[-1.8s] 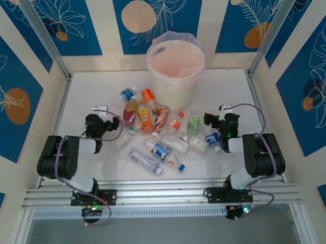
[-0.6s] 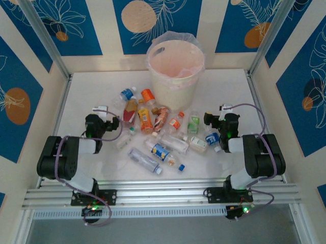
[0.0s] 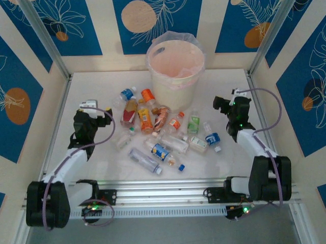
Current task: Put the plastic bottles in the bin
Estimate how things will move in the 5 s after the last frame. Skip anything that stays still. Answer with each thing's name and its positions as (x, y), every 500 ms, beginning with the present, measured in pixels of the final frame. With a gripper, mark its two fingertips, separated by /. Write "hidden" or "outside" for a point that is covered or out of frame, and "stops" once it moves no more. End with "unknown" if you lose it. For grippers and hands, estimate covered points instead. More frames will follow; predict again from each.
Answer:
small blue-label bottle: (211, 137) (211, 137) (211, 137) (211, 137) (214, 135) (207, 112) (196, 83) (185, 54) (181, 51) (178, 55) (176, 57)
robot's left gripper: (88, 109)/(107, 108) (89, 112)/(108, 110) (94, 112)/(112, 110) (94, 112)/(112, 110) (93, 112)/(110, 110) (89, 112)/(107, 109) (90, 112)/(107, 108) (92, 111)/(109, 108) (97, 112)/(113, 109) stops
robot's right gripper: (219, 98)/(237, 101) (209, 113)/(228, 118) (208, 129)/(226, 134) (203, 133)/(221, 137) (208, 131)/(223, 136) (211, 127)/(221, 130) (208, 82)/(219, 84) (184, 54)/(195, 53) (162, 36)/(173, 33) (168, 48)/(178, 45) (169, 49)/(185, 46)

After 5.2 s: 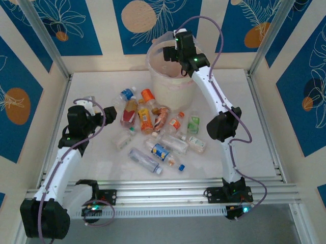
clear bottle with green neck band: (124, 139) (124, 139) (124, 139) (124, 139) (124, 139) (124, 139) (124, 138) (124, 138) (124, 133) (127, 109) (131, 84)
robot's left gripper: (97, 112)/(113, 109) (96, 113)/(113, 109) (98, 113)/(114, 109) (106, 115)/(123, 113) (109, 121)/(126, 121) (114, 128)/(130, 129) (116, 133)/(130, 136) (117, 133)/(132, 137) (119, 136)/(129, 139) (123, 125)/(132, 127) (125, 93)/(135, 94)
robot's right gripper: (168, 50)/(186, 47) (168, 44)/(188, 40) (179, 30)/(202, 26) (195, 33)/(218, 30) (199, 33)/(221, 31) (209, 43)/(232, 40) (216, 41)/(240, 39) (215, 42)/(240, 40) (215, 43)/(239, 41) (208, 44)/(231, 41) (189, 45)/(211, 39)

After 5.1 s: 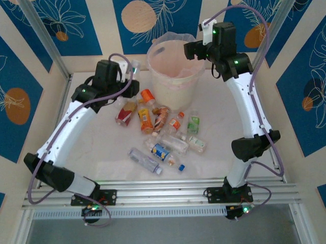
clear bottle with green neck band: (131, 79) (145, 54) (159, 42) (169, 44) (173, 53) (175, 58) (175, 59) hidden hidden hidden hidden
robot's left gripper: (127, 85)/(137, 86) (141, 59)/(150, 59) (157, 43)/(165, 42) (166, 50)/(174, 50) (172, 59)/(179, 61) (171, 63)/(178, 65) (169, 63)/(179, 67) (168, 62)/(180, 66) (159, 45)/(176, 50) (131, 84)/(150, 85) (121, 150)/(136, 141)
robot's right gripper: (189, 45)/(211, 39) (201, 42)/(224, 38) (202, 43)/(225, 38) (202, 54)/(225, 50) (202, 56)/(225, 51) (191, 62)/(213, 56) (186, 89)/(207, 86) (187, 107)/(206, 106) (189, 125)/(206, 123) (190, 129)/(209, 128) (191, 127)/(211, 126)

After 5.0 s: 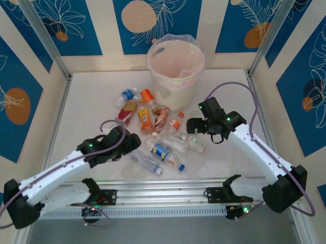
tall clear bluish bottle: (145, 161) (145, 161) (145, 161) (140, 157) (130, 139) (137, 88) (161, 49) (172, 45) (172, 54) (170, 59) hidden
robot's left gripper: (121, 150)/(137, 141) (131, 160)/(143, 151) (137, 161)/(147, 153) (138, 158)/(144, 153) (121, 141)/(127, 136) (129, 83)/(137, 80) (155, 36)/(164, 36) (166, 39)/(175, 41) (167, 49)/(177, 53) (165, 53)/(177, 57) (163, 52)/(179, 57)
robot's right gripper: (191, 127)/(211, 126) (193, 126)/(212, 125) (194, 126)/(214, 125) (194, 125)/(214, 125) (193, 124)/(213, 124) (193, 119)/(213, 121) (193, 119)/(213, 122) (193, 119)/(212, 122) (193, 121)/(212, 124) (197, 118)/(214, 124) (194, 120)/(209, 126)

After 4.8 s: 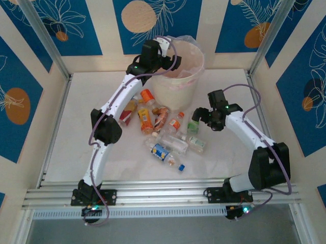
green-label bottle: (194, 123) (194, 123) (194, 123) (196, 123) (199, 122) (205, 98) (193, 66) (177, 47) (175, 53) hidden hidden
robot's left gripper: (164, 52)/(178, 57) (158, 43)/(176, 48) (144, 60)/(162, 64) (113, 86)/(133, 84) (96, 96)/(117, 90) (94, 101)/(115, 95) (100, 104)/(119, 98) (105, 105)/(124, 100) (108, 107)/(127, 102) (110, 105)/(129, 101) (110, 105)/(128, 105)
robot's right gripper: (196, 118)/(211, 124) (190, 119)/(205, 124) (187, 122)/(200, 126) (188, 125)/(200, 129) (192, 125)/(200, 127) (201, 105)/(210, 107) (189, 68)/(200, 69) (169, 51)/(179, 50) (171, 60)/(179, 60) (172, 64)/(184, 64) (171, 65)/(184, 65)

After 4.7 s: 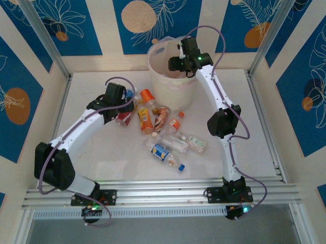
small blue-label bottle: (124, 97) (124, 97) (124, 97) (124, 97) (124, 98) (121, 95) (118, 95) (129, 77) (140, 60) (160, 42) (172, 51)
robot's left gripper: (109, 105)/(128, 103) (112, 106)/(128, 106) (114, 95)/(129, 96) (116, 91)/(128, 94) (115, 95)/(128, 98) (110, 98)/(123, 99) (113, 100)/(123, 100) (110, 92)/(120, 91) (127, 67)/(138, 67) (158, 47)/(168, 49) (169, 54)/(179, 56)
robot's right gripper: (172, 65)/(184, 65) (170, 64)/(186, 63) (174, 64)/(193, 63) (183, 74)/(204, 73) (187, 83)/(209, 83) (186, 86)/(207, 86) (185, 88)/(206, 88) (188, 90)/(209, 91) (195, 96)/(217, 97) (196, 100)/(218, 103) (196, 101)/(217, 103)

